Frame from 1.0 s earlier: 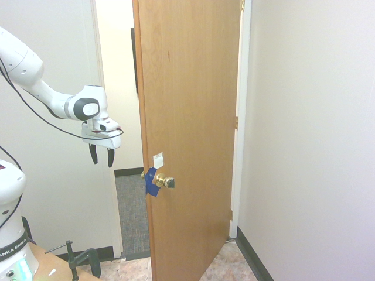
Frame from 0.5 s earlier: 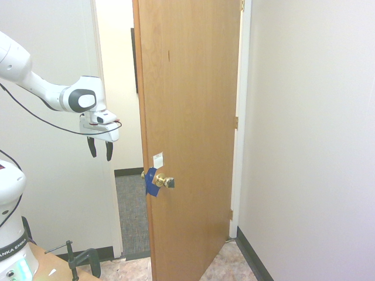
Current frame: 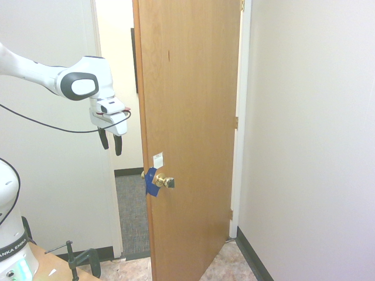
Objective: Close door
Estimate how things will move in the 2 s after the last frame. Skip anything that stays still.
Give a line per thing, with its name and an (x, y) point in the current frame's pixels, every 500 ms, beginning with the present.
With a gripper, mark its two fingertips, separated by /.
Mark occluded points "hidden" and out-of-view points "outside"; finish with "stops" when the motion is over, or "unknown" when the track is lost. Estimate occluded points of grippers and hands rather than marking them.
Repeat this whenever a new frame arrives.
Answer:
wooden door: (189, 132) (189, 132) (189, 132) (186, 131) (174, 127)
robot gripper: (106, 149)/(118, 155) (133, 153)/(143, 161) (154, 158)/(162, 168) (154, 167)/(163, 177) (120, 153)/(130, 160)

